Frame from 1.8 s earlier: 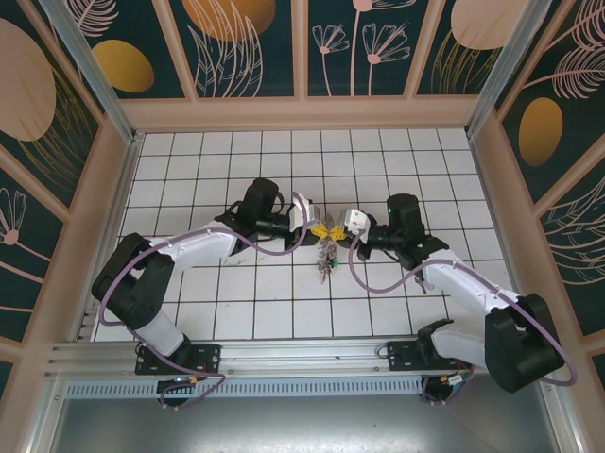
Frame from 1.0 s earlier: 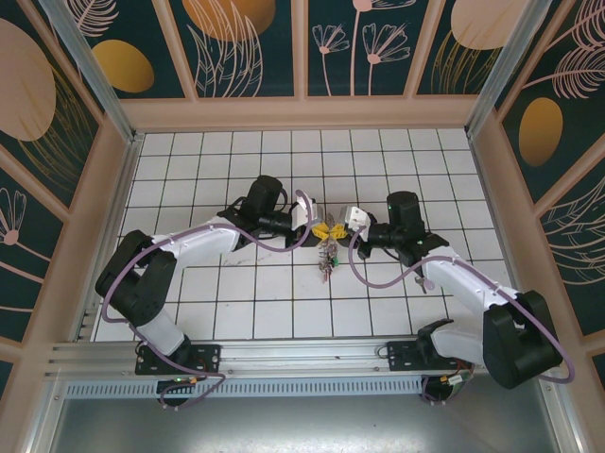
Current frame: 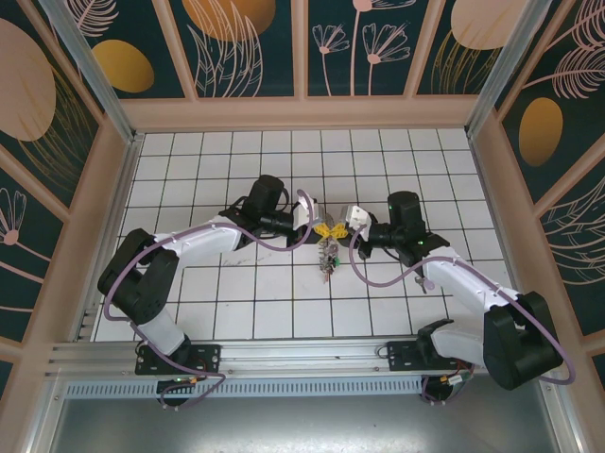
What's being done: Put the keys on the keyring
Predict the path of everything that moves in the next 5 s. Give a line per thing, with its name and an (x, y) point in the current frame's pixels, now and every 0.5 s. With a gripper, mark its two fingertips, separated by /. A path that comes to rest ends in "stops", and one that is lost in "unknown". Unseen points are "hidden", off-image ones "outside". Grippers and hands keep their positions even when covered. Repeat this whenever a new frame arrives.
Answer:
metal keyring holder with keys: (328, 244) (328, 241) (327, 237) (325, 233) (322, 229) stops
key with pink tag: (424, 283) (424, 283) (424, 283) (424, 283) (424, 283) (422, 283) (400, 274) (395, 271) stops
robot's left gripper: (329, 234)/(329, 234) (329, 230)/(329, 231) (327, 226)/(328, 227) (325, 222)/(325, 222) (322, 218)/(323, 219) stops
robot's right gripper: (332, 233)/(332, 233) (338, 231)/(341, 222) (389, 195)/(399, 194) (437, 232)/(444, 241) (422, 256)/(429, 265) (422, 265)/(427, 275) (402, 257)/(405, 264) (395, 238)/(403, 246) (394, 256)/(400, 260) (391, 258)/(397, 262) (390, 260)/(394, 262)

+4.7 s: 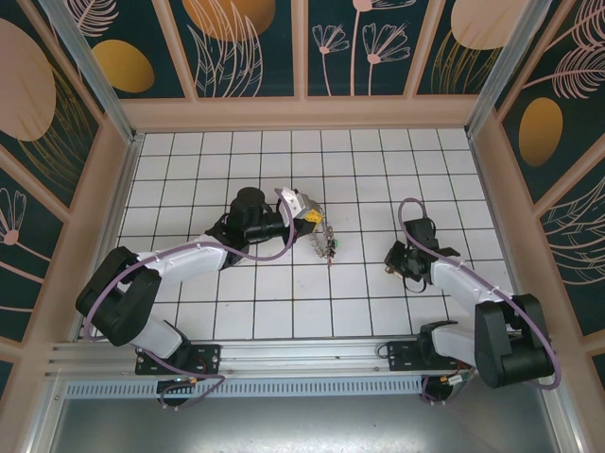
key with pink tag: (394, 271) (393, 270) (393, 270) (392, 270) (391, 270) (389, 271) (386, 272) (384, 260) (374, 245) (361, 228) (354, 226)
robot's right gripper: (391, 259)/(396, 262) (390, 261)/(393, 262) (389, 261)/(392, 262) (389, 261)/(391, 262) (389, 260)/(391, 261) (389, 261)/(391, 262) (388, 261)/(390, 262) (388, 257)/(388, 257) (377, 220)/(377, 220) (361, 223)/(361, 223) (353, 222)/(353, 222)

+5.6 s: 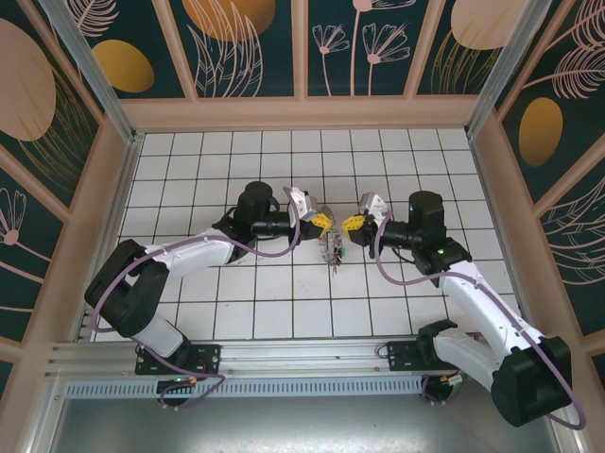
key with pink tag: (343, 227) (336, 226) (334, 224) (332, 222) (334, 219) (337, 216) (340, 222) (341, 230) (340, 237) stops
robot's right gripper: (342, 226)/(342, 226) (336, 224)/(336, 224) (334, 220)/(334, 220) (334, 217)/(334, 217) (337, 208)/(337, 208) (339, 210)/(339, 210) (343, 210)/(345, 208) (349, 212)/(353, 207) (344, 230)/(347, 223) (342, 233)/(344, 226) (339, 232)/(341, 228)

